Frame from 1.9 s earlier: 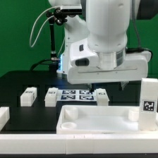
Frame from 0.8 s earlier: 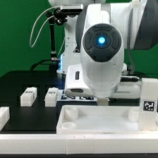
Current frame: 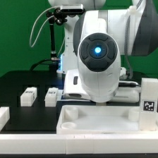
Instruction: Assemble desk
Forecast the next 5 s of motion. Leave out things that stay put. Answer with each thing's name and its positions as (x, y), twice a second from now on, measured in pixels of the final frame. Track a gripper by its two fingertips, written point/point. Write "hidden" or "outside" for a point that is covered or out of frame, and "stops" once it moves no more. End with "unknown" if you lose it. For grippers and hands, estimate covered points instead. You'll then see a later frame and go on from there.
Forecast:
white desk leg: (101, 97) (96, 85) (91, 73) (89, 64) (89, 65) (85, 73) (75, 82) (61, 94) (70, 96) (69, 101) (71, 102)
gripper: (96, 101)/(107, 102) (96, 102)/(106, 102) (85, 72)/(96, 72) (86, 72)/(98, 72) (78, 50)/(92, 50) (76, 51)/(91, 50) (67, 59)/(81, 58) (55, 71)/(70, 72) (63, 72)/(77, 73) (63, 77)/(77, 78) (63, 80)/(77, 81)

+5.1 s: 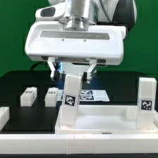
white desk top: (107, 120) (107, 120) (107, 120) (108, 120) (109, 120) (110, 120) (110, 120) (112, 121) stops
white desk leg: (146, 104) (146, 104) (146, 104) (148, 104) (149, 103) (151, 103) (151, 103) (153, 104) stops
gripper: (63, 80)/(77, 81) (54, 80)/(86, 82) (53, 79)/(85, 81) (50, 78)/(82, 78) (55, 84)/(87, 83) (62, 87)/(82, 87) (67, 87)/(79, 88) (71, 88)/(75, 90) (68, 87)/(82, 90) (65, 87)/(93, 89) (61, 90)/(95, 88)

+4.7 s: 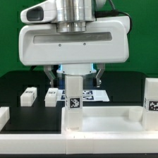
gripper: (60, 88)/(92, 87) (67, 90)/(89, 89) (67, 90)/(81, 91) (69, 90)/(74, 93) (64, 92)/(90, 94) (60, 94)/(93, 93) (60, 94)/(88, 91) (67, 92)/(81, 93) (69, 90)/(75, 94) (68, 90)/(81, 96) (62, 90)/(92, 93)

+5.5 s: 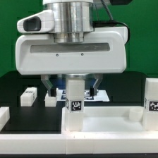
gripper: (56, 96)/(89, 95) (65, 96)/(80, 97) (66, 95)/(75, 98) (68, 95)/(67, 99) (69, 94)/(69, 101) (72, 95)/(92, 100) (54, 93)/(88, 92) (56, 92)/(74, 92) (61, 92)/(73, 93) (66, 91)/(68, 94) (69, 90)/(65, 94)

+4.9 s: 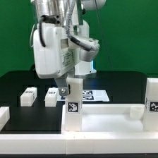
white desk leg: (154, 105) (153, 104) (153, 104) (153, 104) (153, 104) (153, 104) (153, 104) (153, 104) (152, 103) (151, 103) (151, 103)
gripper: (69, 90)/(66, 94) (71, 89)/(64, 95) (81, 74)/(73, 80) (91, 67)/(86, 72) (104, 73)/(104, 80) (105, 74)/(105, 81) (105, 87)/(107, 94) (107, 108)/(111, 116) (109, 110)/(112, 115) (110, 112)/(111, 113) (110, 112)/(111, 113)

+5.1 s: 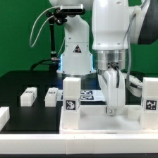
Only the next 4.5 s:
white desk leg: (71, 103) (79, 104) (87, 104) (117, 103) (142, 100) (140, 94) (131, 90) (135, 90) (139, 90) (132, 90)
white desk top: (109, 120) (103, 118) (99, 117) (105, 116) (110, 115) (98, 114) (92, 115) (98, 117) (104, 119) (99, 118)
white desk leg: (151, 103) (143, 97) (137, 92) (132, 88) (114, 85) (70, 84) (60, 86) (68, 87) (73, 88) (68, 88)
gripper: (110, 112)/(111, 113) (95, 110)/(96, 111) (85, 109)/(86, 109) (82, 110)/(85, 111) (81, 114)/(84, 114) (70, 117)/(72, 117) (72, 121)/(73, 120) (95, 125)/(95, 125) (93, 126)/(93, 125) (90, 126)/(90, 126)

